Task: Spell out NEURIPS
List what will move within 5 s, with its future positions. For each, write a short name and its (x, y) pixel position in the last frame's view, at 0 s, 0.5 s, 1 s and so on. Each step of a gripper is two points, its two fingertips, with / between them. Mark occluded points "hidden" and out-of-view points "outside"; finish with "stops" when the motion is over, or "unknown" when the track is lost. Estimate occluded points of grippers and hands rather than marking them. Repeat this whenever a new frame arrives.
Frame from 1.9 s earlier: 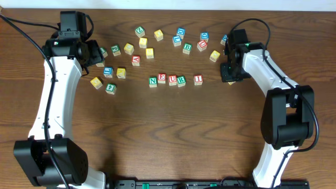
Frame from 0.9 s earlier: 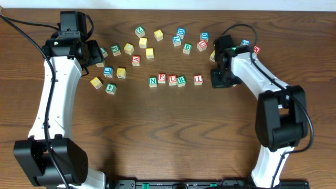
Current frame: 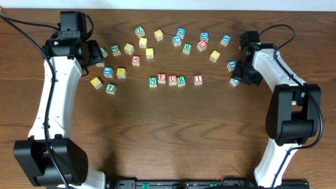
blue P block: (235, 81) (231, 80) (218, 78) (211, 77) (204, 77) stops
robot's left gripper: (75, 60)/(95, 54) (75, 60)/(95, 54) (75, 60)/(95, 54) (75, 60)/(95, 54) (75, 60)/(95, 54) (84, 54)/(96, 49) (130, 38)/(138, 37) (146, 48)/(159, 47) (146, 54)/(157, 54) (149, 53)/(156, 53) (148, 54)/(155, 54)
robot's right gripper: (246, 81)/(246, 81) (238, 79)/(238, 79) (225, 76)/(225, 76) (213, 75)/(215, 75) (213, 71)/(219, 71) (206, 46)/(218, 47) (206, 49)/(224, 50) stops

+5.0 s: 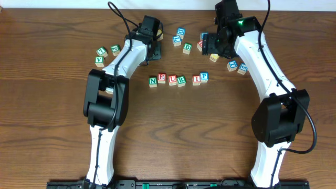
robot's left gripper: (148, 54)/(155, 54) (168, 58)/(175, 59) (191, 62)/(198, 62) (217, 74)/(225, 76) (216, 69)/(224, 70) (215, 72)/(222, 72) (214, 74)/(222, 75) (215, 78)/(222, 78) (213, 78)/(221, 79) (192, 52)/(202, 52) (118, 57)/(124, 55)
robot's right gripper: (205, 49)/(225, 51) (219, 46)/(239, 50) (253, 49)/(272, 58) (248, 49)/(267, 58) (245, 50)/(265, 58) (245, 50)/(265, 59) (244, 50)/(264, 59) (243, 51)/(263, 59) (243, 51)/(263, 59) (240, 52)/(261, 60) (219, 80)/(222, 81)

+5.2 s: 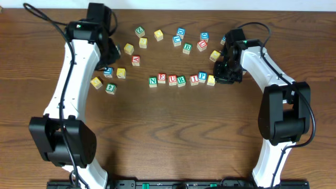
blue P block: (202, 77) (202, 77) (197, 77) (194, 77) (193, 78) stops
yellow S block: (211, 80) (210, 79) (205, 77) (202, 77) (201, 77) (201, 77) (201, 77) (200, 78) stops
red I block: (194, 80) (194, 80) (190, 80) (187, 80) (186, 80) stops
robot's left gripper: (103, 61)/(108, 59) (104, 70)/(109, 68) (104, 69)/(109, 67) (104, 69)/(109, 67) (111, 71)/(116, 69) (117, 76)/(121, 74) (128, 81)/(132, 80) (137, 79)/(140, 78) (137, 79)/(140, 78) (136, 59)/(140, 58) (105, 48)/(109, 46)
robot's right gripper: (217, 81)/(220, 81) (216, 79)/(218, 79) (207, 75)/(210, 76) (203, 76)/(204, 76) (206, 72)/(208, 72) (212, 71)/(214, 71) (208, 75)/(210, 75) (205, 76)/(207, 76) (204, 77)/(206, 77) (198, 51)/(201, 51) (159, 54)/(160, 54)

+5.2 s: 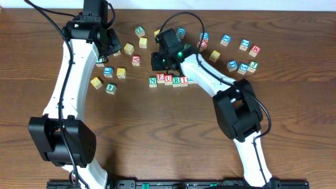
robot's left gripper: (105, 49)/(111, 47) (103, 49)/(111, 46) (103, 49)/(111, 46) (103, 49)/(111, 46) (99, 49)/(107, 46) (75, 51)/(82, 47) (75, 52)/(83, 48) (75, 52)/(83, 48) (80, 55)/(82, 54) (80, 52)/(81, 51) (78, 53)/(83, 50)
robot's right gripper: (155, 63)/(156, 63) (158, 65)/(158, 65) (160, 69)/(160, 69) (160, 72)/(160, 72) (155, 68)/(156, 67) (140, 84)/(140, 84) (149, 88)/(149, 88) (152, 85)/(152, 85) (152, 85)/(152, 85) (147, 80)/(147, 80) (150, 71)/(150, 71)

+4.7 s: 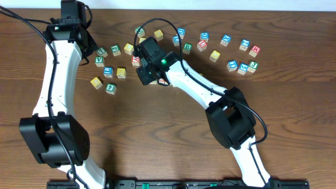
robot's right gripper: (144, 74)/(144, 74) (155, 71)/(155, 71) (173, 73)/(173, 73) (176, 87)/(176, 87) (176, 89)/(176, 89) (177, 88)/(177, 88) (176, 86)/(176, 86) (175, 85)/(175, 85) (175, 84)/(175, 84) (177, 80)/(177, 80) (187, 88)/(187, 88)

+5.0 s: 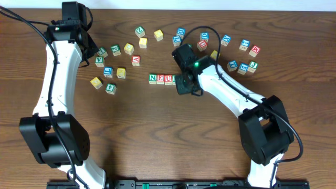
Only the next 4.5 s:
robot's right gripper: (187, 88)/(187, 88) (186, 86)/(186, 86) (187, 89)/(187, 89) (186, 87)/(186, 87) (186, 87)/(186, 87) (186, 86)/(186, 86) (186, 86)/(186, 86) (191, 67)/(191, 67) (191, 68)/(191, 68) (190, 71)/(190, 71)

